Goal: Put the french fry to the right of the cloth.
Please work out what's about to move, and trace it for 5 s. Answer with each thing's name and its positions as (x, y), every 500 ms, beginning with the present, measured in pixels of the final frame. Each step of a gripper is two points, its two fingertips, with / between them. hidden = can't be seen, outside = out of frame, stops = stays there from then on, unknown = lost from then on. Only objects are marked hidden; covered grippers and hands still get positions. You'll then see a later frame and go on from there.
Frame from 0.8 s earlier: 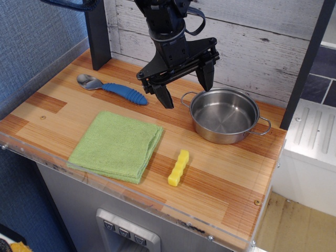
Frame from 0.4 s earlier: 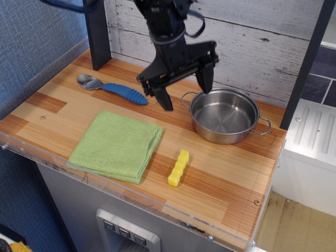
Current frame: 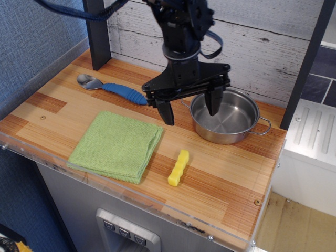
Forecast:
yellow crinkle-cut french fry: (178, 168) (178, 168) (178, 168) (178, 168) (190, 168) (191, 170) (185, 156) (176, 125) (164, 97) (159, 92) (163, 90)
black robot gripper: (171, 125)/(213, 115) (177, 143)/(223, 141) (166, 166)/(212, 169) (166, 174)/(207, 179) (181, 176)/(204, 179) (183, 178)/(198, 180) (178, 164)/(193, 164) (170, 133)/(184, 131) (159, 106)/(172, 101) (156, 99)/(167, 94) (160, 98)/(173, 90)

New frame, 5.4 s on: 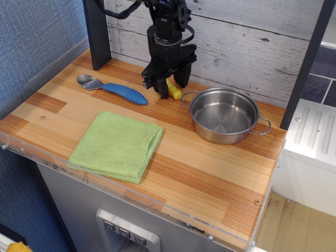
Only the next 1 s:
black robot gripper: (166, 98)/(184, 87) (163, 106)/(187, 92) (162, 82)/(190, 64)

